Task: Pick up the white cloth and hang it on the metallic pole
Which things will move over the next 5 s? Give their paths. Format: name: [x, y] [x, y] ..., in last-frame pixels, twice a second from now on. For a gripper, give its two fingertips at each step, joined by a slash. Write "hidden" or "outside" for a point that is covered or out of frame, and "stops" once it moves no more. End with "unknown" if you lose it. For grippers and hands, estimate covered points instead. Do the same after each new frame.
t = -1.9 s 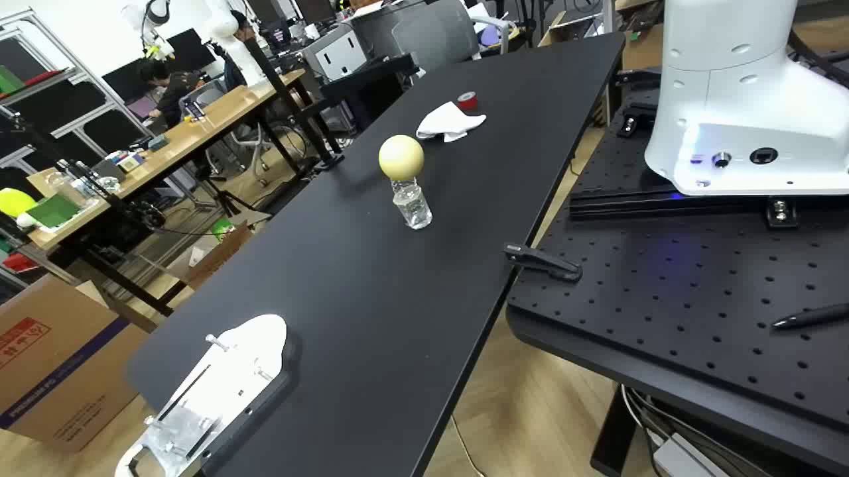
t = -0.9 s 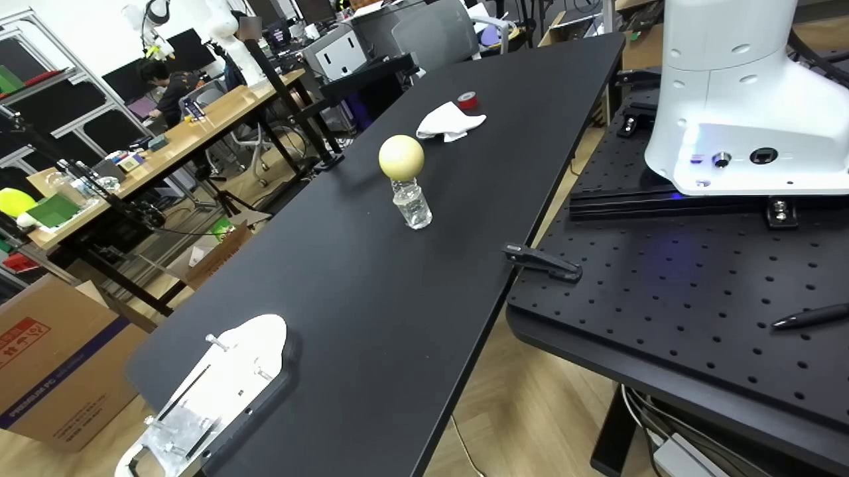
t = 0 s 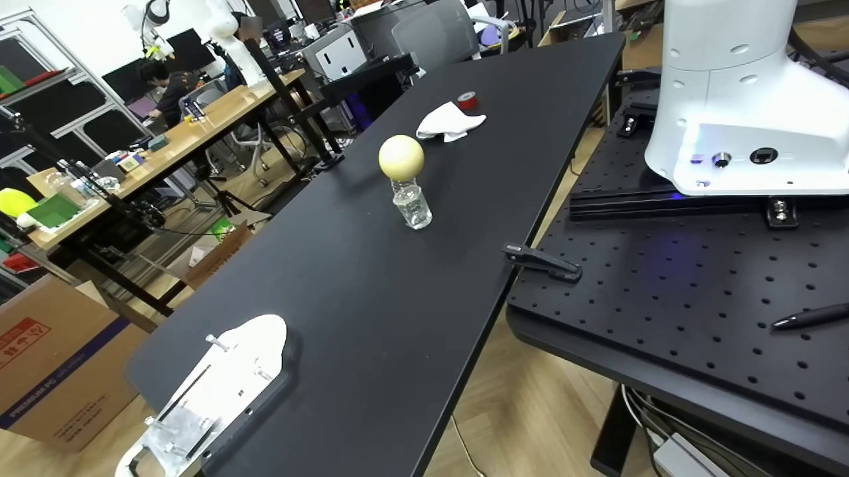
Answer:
black robot gripper: outside outside [448, 13]/[432, 1] [441, 22]/[428, 7] [450, 29]/[435, 15] [458, 50]/[443, 38] [467, 73]/[450, 64] [472, 94]/[456, 85] [471, 110]/[454, 102] [462, 114]/[452, 109] [452, 115]/[448, 113]

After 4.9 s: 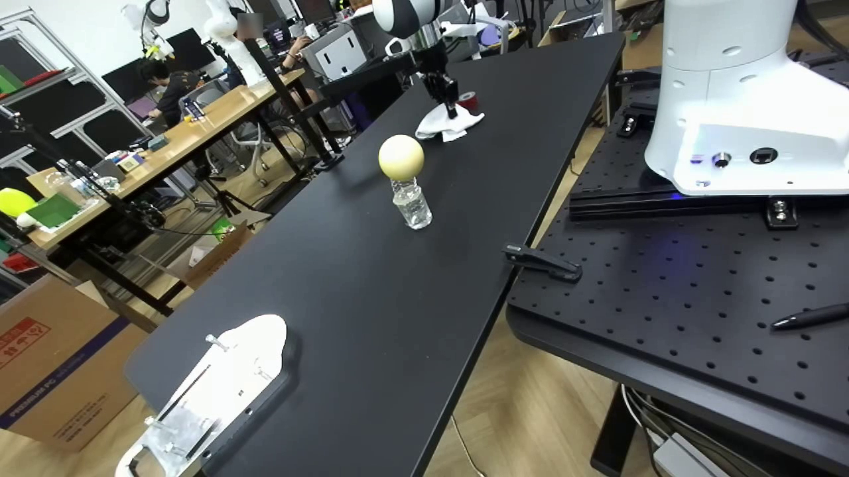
white cloth: [448, 122] [434, 107] [419, 91] [391, 67] [369, 48] [377, 55] [364, 45] [381, 41] [397, 57] stops
black robot gripper: [454, 118]/[450, 115] [438, 99]/[434, 97] [422, 81]/[418, 78] [391, 57]/[387, 55] [366, 39]/[362, 37] [371, 47]/[367, 44] [355, 35]/[351, 34] [370, 26]/[366, 24] [390, 41]/[386, 40] [395, 52]/[391, 50] [399, 60]/[395, 57]

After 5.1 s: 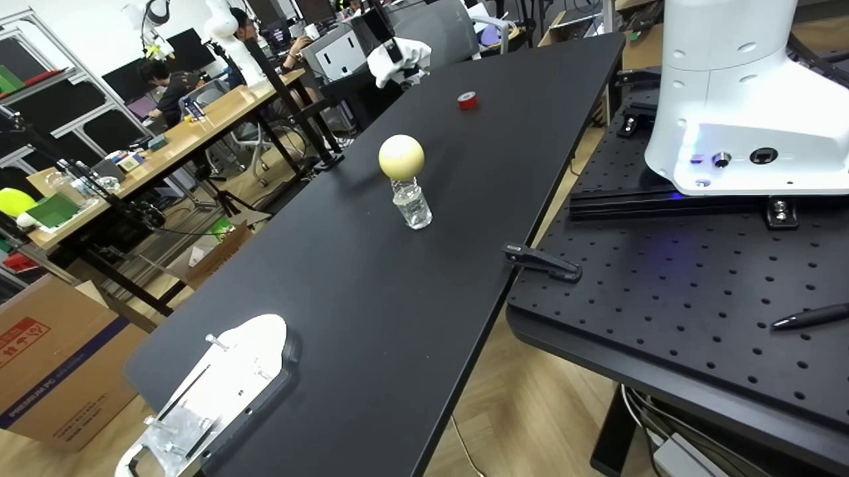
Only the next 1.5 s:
black robot gripper: [399, 61]/[395, 58] [399, 58]/[392, 58] [387, 51]/[376, 48] [374, 44]/[359, 37]

